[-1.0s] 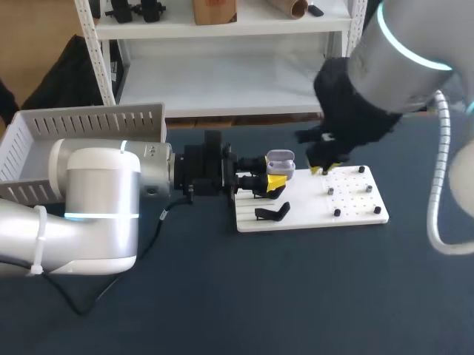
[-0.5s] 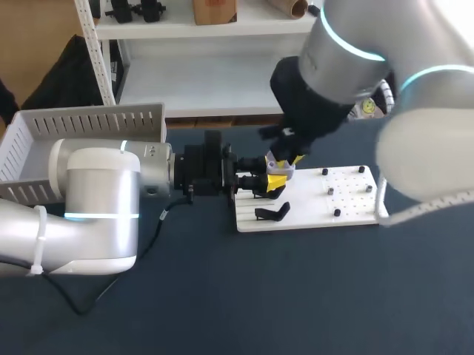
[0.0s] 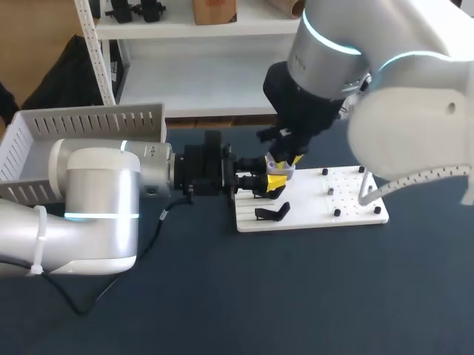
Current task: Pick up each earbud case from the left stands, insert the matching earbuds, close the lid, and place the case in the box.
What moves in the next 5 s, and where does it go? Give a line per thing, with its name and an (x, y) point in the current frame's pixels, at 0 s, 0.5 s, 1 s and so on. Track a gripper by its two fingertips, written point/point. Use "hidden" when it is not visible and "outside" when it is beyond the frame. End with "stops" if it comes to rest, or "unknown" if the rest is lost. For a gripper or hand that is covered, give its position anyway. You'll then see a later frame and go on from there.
purple earbud case: (281, 166) (281, 166) (281, 166) (281, 166) (281, 166) (281, 166) (281, 166) (281, 166) (281, 167) (277, 164) (231, 140)
purple earbud: (285, 166) (283, 166) (280, 166) (278, 165) (277, 165) (276, 164) (276, 164) (276, 164) hidden hidden hidden
robot's left gripper: (284, 168)/(285, 177) (284, 168)/(285, 177) (284, 168)/(285, 177) (283, 168)/(285, 177) (284, 168)/(285, 177) (284, 168)/(285, 177) (284, 168)/(285, 177) (284, 168)/(285, 177) (284, 169)/(285, 178) (284, 168)/(285, 177) (235, 132)/(236, 142)
robot's right gripper: (281, 165)/(289, 162) (276, 164)/(284, 161) (276, 164)/(283, 161) (275, 167)/(282, 164) (268, 167)/(284, 161) (267, 160)/(284, 154) (273, 137)/(291, 133) (281, 148)/(299, 144) (285, 156)/(303, 153) (308, 144)/(329, 146) (317, 168)/(360, 175)

